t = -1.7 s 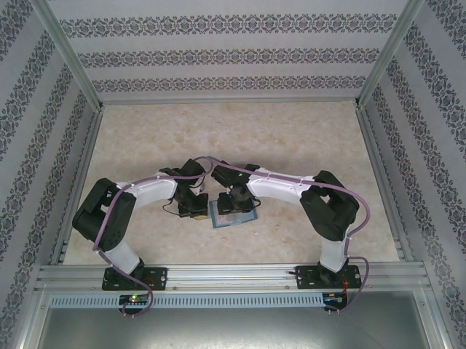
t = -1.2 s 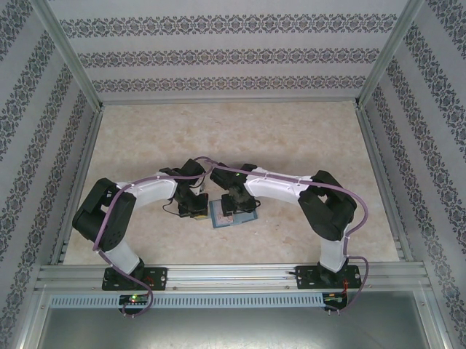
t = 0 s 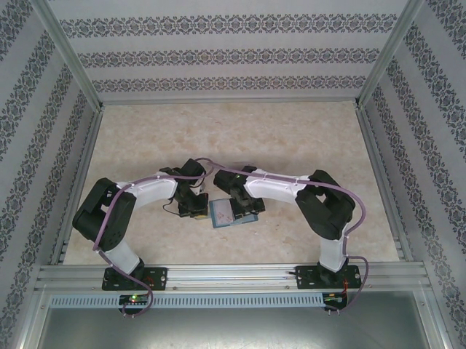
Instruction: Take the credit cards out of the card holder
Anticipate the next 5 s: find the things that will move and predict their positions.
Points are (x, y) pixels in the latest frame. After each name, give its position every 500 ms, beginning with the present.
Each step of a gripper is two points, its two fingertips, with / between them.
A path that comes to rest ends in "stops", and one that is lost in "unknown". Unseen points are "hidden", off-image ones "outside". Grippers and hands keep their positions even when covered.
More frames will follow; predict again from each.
robot's left gripper: (205, 216)/(205, 216) (214, 205)/(214, 205) (218, 210)/(218, 210) stops
robot's right gripper: (243, 214)/(256, 210) (240, 216)/(252, 214) (239, 212)/(251, 210) (239, 212)/(250, 211) (249, 217)/(259, 216) (248, 213)/(258, 212) (235, 205)/(241, 205) (226, 209)/(231, 209) (224, 209)/(228, 210) (226, 209)/(232, 209) (227, 208)/(234, 209)

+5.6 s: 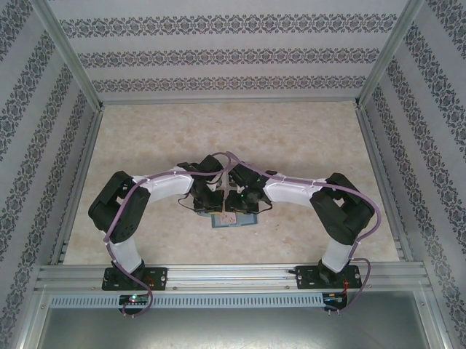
pale pink patterned card: (228, 211) (228, 211) (228, 211) (233, 211) (237, 211) (237, 211) (237, 212) (237, 212) (241, 209) (247, 204) (251, 197)
robot's left gripper: (219, 212)/(219, 212) (219, 213)/(219, 213) (219, 213)/(219, 213) (219, 213)/(219, 213) (218, 213)/(218, 213) (218, 214)/(218, 214) (218, 214)/(218, 214) (218, 214)/(218, 214) (217, 210)/(217, 210) (212, 204)/(212, 204) (201, 206)/(201, 206)
robot's right gripper: (229, 210)/(236, 211) (230, 209)/(235, 211) (229, 208)/(232, 210) (236, 208)/(237, 209) (244, 209)/(246, 209) (241, 207)/(243, 207) (238, 209)/(242, 209) (237, 208)/(239, 208) (239, 203)/(240, 203) (245, 199)/(246, 199) (248, 196)/(249, 195)

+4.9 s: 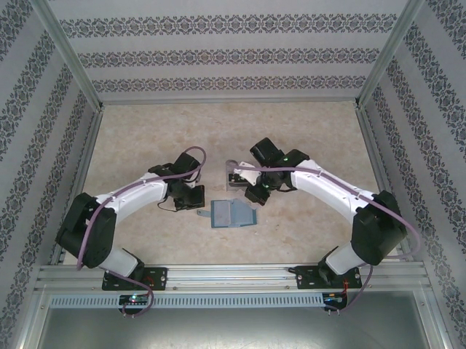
pale pink patterned card: (251, 200) (247, 180) (243, 168) (242, 168) (241, 169) (240, 169) (240, 169) (240, 169) (240, 169) hidden hidden
robot's left gripper: (201, 206)/(202, 206) (195, 206)/(197, 206) (191, 208)/(194, 207) (188, 207)/(191, 206) (188, 208)/(191, 207) (189, 206)/(193, 205) (192, 206)/(196, 205) (192, 206)/(197, 204) (194, 203)/(198, 201) (202, 200)/(205, 199) (209, 206)/(210, 206)
robot's right gripper: (248, 197)/(249, 196) (248, 179)/(249, 178) (241, 165)/(241, 164) (239, 162)/(239, 161) (241, 171)/(240, 168) (244, 163)/(244, 158) (245, 171)/(246, 161) (243, 168)/(245, 158) (240, 162)/(243, 155) (234, 170)/(239, 166) (227, 192)/(233, 192)

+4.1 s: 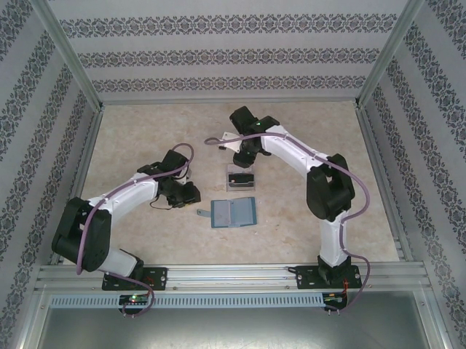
robot's left gripper: (194, 202)/(198, 201) (202, 200)/(205, 199) (209, 206)/(210, 206) (204, 216)/(205, 216) stops
robot's right gripper: (240, 162)/(243, 155) (234, 170)/(239, 167) (227, 192)/(233, 192) (220, 202)/(226, 203) (215, 208)/(220, 209) (213, 213)/(218, 214) (215, 215)/(223, 215) (218, 215)/(232, 213) (225, 214)/(242, 209) (229, 214)/(247, 208) (234, 215)/(254, 208)

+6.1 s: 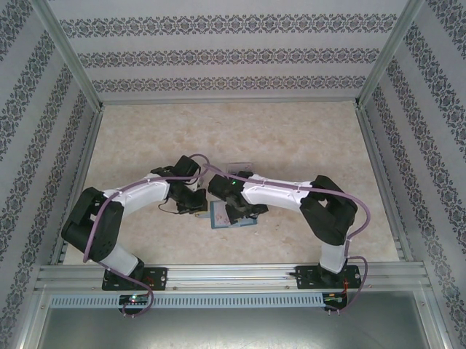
robot's left gripper: (205, 211)/(206, 211) (213, 209)/(214, 209) (216, 212)/(216, 212) stops
robot's right gripper: (239, 217)/(259, 210) (236, 214)/(256, 208) (231, 214)/(241, 213) (224, 214)/(233, 214) (223, 214)/(232, 214) (222, 214)/(229, 214) (223, 214)/(232, 214) (223, 213)/(232, 213) (224, 211)/(232, 210) stops

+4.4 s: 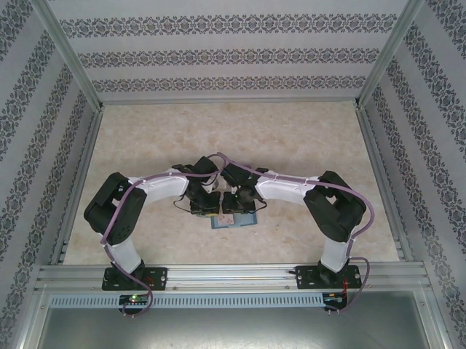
pale pink patterned card: (226, 212) (226, 213) (226, 213) (226, 213) (231, 213) (235, 213) (235, 212) (234, 212) (237, 208) (244, 196) (246, 172)
robot's left gripper: (217, 214)/(217, 214) (216, 215)/(216, 215) (216, 215)/(216, 215) (216, 215)/(216, 215) (216, 215)/(216, 215) (216, 215)/(216, 215) (216, 215)/(216, 215) (216, 215)/(216, 215) (212, 209)/(212, 209) (204, 208)/(206, 208) (196, 211)/(198, 211)
robot's right gripper: (227, 212)/(234, 212) (228, 211)/(233, 212) (229, 212)/(232, 213) (230, 211)/(231, 211) (237, 211)/(237, 211) (241, 208)/(241, 208) (236, 208)/(236, 208) (233, 210)/(235, 210) (236, 205)/(237, 205) (244, 188)/(244, 188) (247, 168)/(247, 168)

